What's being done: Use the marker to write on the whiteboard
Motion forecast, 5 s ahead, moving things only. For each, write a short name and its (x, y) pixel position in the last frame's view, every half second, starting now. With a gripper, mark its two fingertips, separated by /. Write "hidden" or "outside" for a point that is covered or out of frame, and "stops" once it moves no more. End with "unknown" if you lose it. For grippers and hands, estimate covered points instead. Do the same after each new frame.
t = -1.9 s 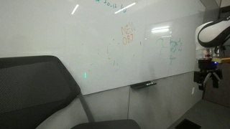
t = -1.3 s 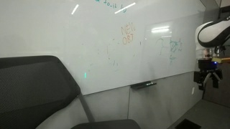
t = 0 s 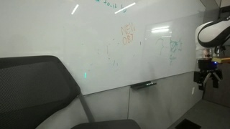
gripper: (216, 87)/(203, 90) (216, 87)/(203, 90) (216, 87)/(203, 90) (208, 86)/(197, 89) (188, 86)/(180, 90) (169, 91)/(162, 98) (157, 98)/(151, 106) (144, 104)/(138, 113) (134, 112)/(126, 122) (130, 116)/(122, 128) (125, 122)/outside

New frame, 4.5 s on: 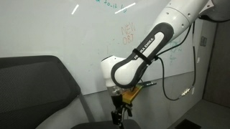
gripper: (130, 116)/(122, 128) (125, 121)/outside (122, 123)/outside (125, 115)/outside (121, 119)/outside (123, 124)/outside outside outside outside outside outside

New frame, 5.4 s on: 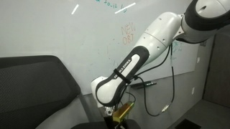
marker with orange cap: hidden hidden hidden (128, 120) (128, 103) (124, 89) (120, 80) (116, 77) (113, 76) (112, 75) (111, 73)
gripper: outside outside outside (130, 119)/(128, 123) (129, 101)/(128, 104) (126, 87)/(125, 90) (121, 79)/(120, 82) (117, 77)/(116, 79) (115, 76)/(114, 78) (114, 74)/(113, 76) (114, 72)/(112, 74)

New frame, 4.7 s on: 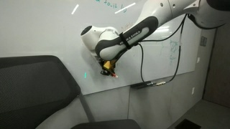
marker with orange cap: (111, 73) (111, 72) (110, 69) (112, 68) (116, 66) (120, 64) (122, 61) (121, 60) (120, 59) (116, 55) (114, 52)
gripper: (114, 73)/(112, 75) (114, 71)/(112, 73) (112, 68)/(111, 70) (113, 66)/(111, 69) (118, 67)/(117, 69) (123, 64)/(122, 66) (124, 60)/(123, 62) (123, 59)/(122, 61) (122, 59)/(121, 61) (119, 54)/(118, 56) (116, 49)/(115, 52)

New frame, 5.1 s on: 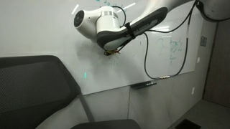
marker with orange cap: (114, 52) (124, 52) (131, 54) (131, 56) (125, 56) (119, 55) (113, 54) (107, 53) (106, 54) (105, 55) (109, 57)
gripper: (116, 49)/(115, 52) (126, 49)/(125, 52) (135, 54)/(134, 57) (133, 54)/(132, 56) (127, 55)/(126, 58) (120, 53)/(119, 56) (113, 52)/(112, 54) (109, 51)/(108, 53) (105, 52)/(103, 54) (105, 55)/(104, 57) (110, 56)/(109, 58)

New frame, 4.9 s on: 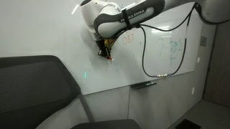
marker with orange cap: (109, 57) (110, 57) (110, 56) (110, 51) (111, 46) (121, 60) (130, 74) (134, 89) (131, 105) (130, 115) hidden
gripper: (110, 56)/(108, 58) (111, 57)/(110, 59) (111, 56)/(110, 57) (111, 51)/(110, 53) (113, 46)/(112, 48) (124, 50)/(123, 52) (135, 70)/(135, 72) (135, 89)/(135, 92) (132, 104)/(131, 106) (129, 121)/(128, 124) outside

